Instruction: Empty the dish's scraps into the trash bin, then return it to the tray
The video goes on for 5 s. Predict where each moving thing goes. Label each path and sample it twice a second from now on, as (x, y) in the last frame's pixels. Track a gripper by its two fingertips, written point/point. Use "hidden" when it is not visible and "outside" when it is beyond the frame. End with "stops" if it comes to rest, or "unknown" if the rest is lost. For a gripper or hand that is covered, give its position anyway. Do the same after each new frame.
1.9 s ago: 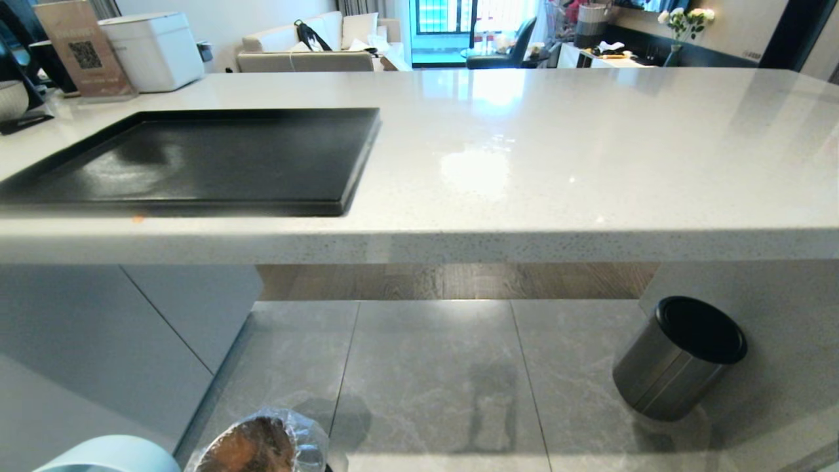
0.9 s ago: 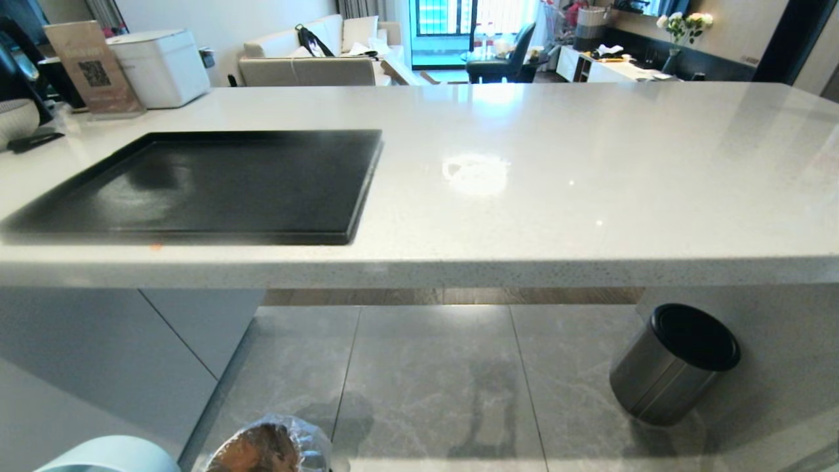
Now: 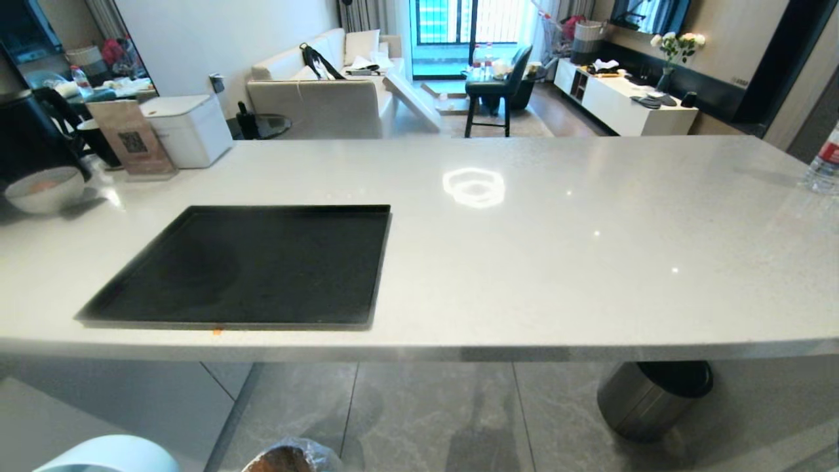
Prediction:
light blue dish: (107, 459) (107, 459) (107, 459) (107, 459) (107, 459) (107, 459) (107, 459) (97, 456) (77, 450) (65, 442) (66, 427)

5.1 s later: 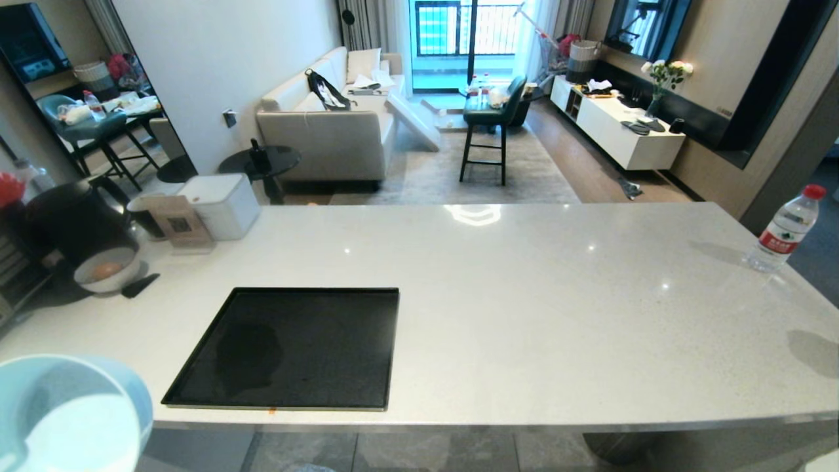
light blue dish: (71, 420) (121, 396) (180, 345) (221, 306) (229, 310) (234, 321) (240, 332) (244, 339) stops
robot's left gripper: outside (68, 386)/(72, 386) (134, 337)/(137, 337) (187, 300)/(190, 300) (198, 310)/(200, 310) (214, 325)/(215, 324) (217, 340)/(219, 339) (207, 343)/(228, 338) (187, 330)/(231, 318) (140, 313)/(201, 298) (119, 331)/(147, 323)

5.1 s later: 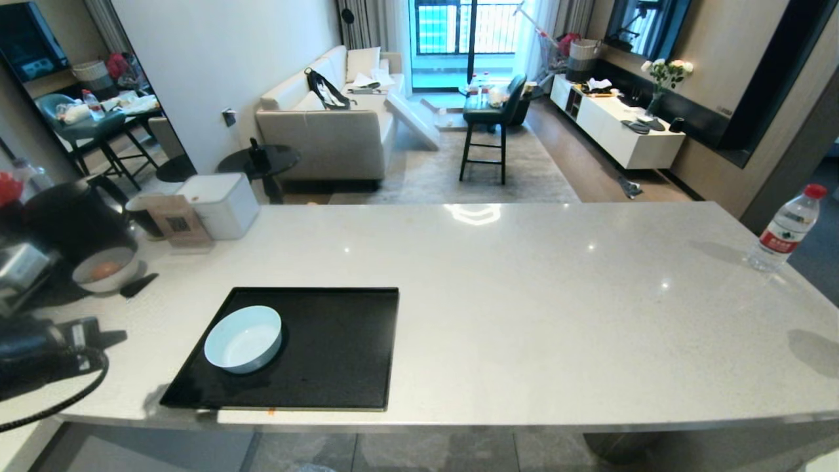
robot's left gripper: (126, 337)/(129, 336) (100, 359)/(102, 359) (94, 424)/(96, 424) outside outside stops

